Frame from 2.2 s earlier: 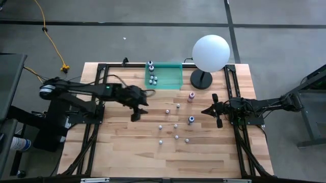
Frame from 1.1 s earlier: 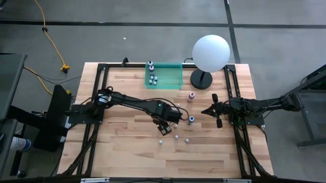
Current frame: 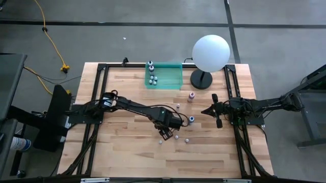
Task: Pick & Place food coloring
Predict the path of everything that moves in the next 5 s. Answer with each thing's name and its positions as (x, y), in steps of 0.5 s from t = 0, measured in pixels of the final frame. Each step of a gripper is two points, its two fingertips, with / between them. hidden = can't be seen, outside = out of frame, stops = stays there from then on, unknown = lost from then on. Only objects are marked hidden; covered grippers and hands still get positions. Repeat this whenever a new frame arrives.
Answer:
robot's left gripper: (159, 123)/(163, 129) (159, 124)/(162, 130) (159, 125)/(161, 129) (160, 126)/(161, 127) (160, 115)/(161, 116) (156, 92)/(157, 93) (155, 81)/(156, 82) (158, 79)/(159, 79) (158, 79)/(159, 79) (158, 81)/(159, 82) (159, 82)/(160, 83)

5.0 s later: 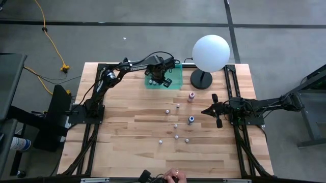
robot's left gripper: (159, 82)/(160, 83) (159, 82)/(160, 83) (158, 83)/(159, 83) (158, 83)/(159, 84) (157, 81)/(161, 84) (160, 78)/(165, 81) (161, 74)/(165, 77) (158, 88)/(161, 93) (147, 118)/(148, 125) (154, 129)/(152, 136) (162, 136)/(159, 142)

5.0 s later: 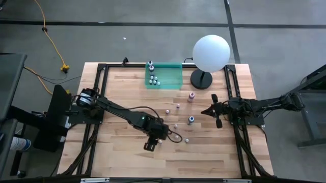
robot's left gripper: (162, 136)/(159, 142) (161, 140)/(158, 146) (160, 140)/(157, 146) (160, 141)/(158, 145) (160, 141)/(159, 143) (161, 127)/(161, 129) (162, 93)/(163, 95) (163, 77)/(164, 78) stops

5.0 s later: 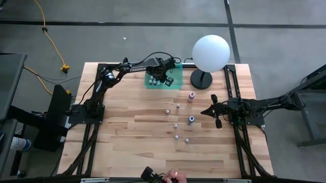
robot's left gripper: (161, 79)/(162, 80) (160, 78)/(163, 80) (160, 78)/(163, 80) (161, 74)/(164, 76) (163, 71)/(166, 73) (168, 81)/(169, 85) (165, 103)/(165, 103) (158, 102)/(158, 102) (147, 95)/(147, 95) (135, 100)/(135, 100) (128, 102)/(128, 102)

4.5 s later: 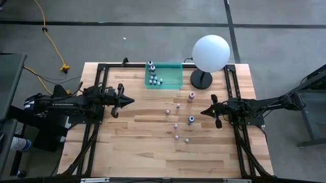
robot's left gripper: (135, 100)/(135, 100) (128, 102)/(128, 102) (126, 107)/(126, 107) (128, 107)/(128, 107) (129, 108)/(129, 108) (131, 106)/(131, 106) (130, 103)/(130, 103) stops

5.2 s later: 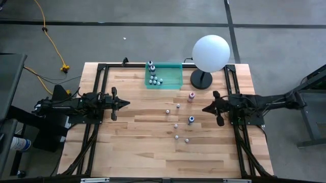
pink food coloring bottle: (191, 97) (191, 97) (191, 97) (191, 97) (191, 97) (191, 97) (185, 96) (173, 92) (164, 89) hidden hidden
robot's right gripper: (202, 110)/(202, 110) (198, 110)/(199, 104) (192, 101)/(195, 94) (189, 98)/(193, 91) (190, 96)/(192, 92) (189, 96)/(191, 92) (185, 94)/(187, 91) (179, 93)/(180, 90) (160, 86)/(162, 82) (157, 76)/(159, 73) (157, 69)/(160, 67)

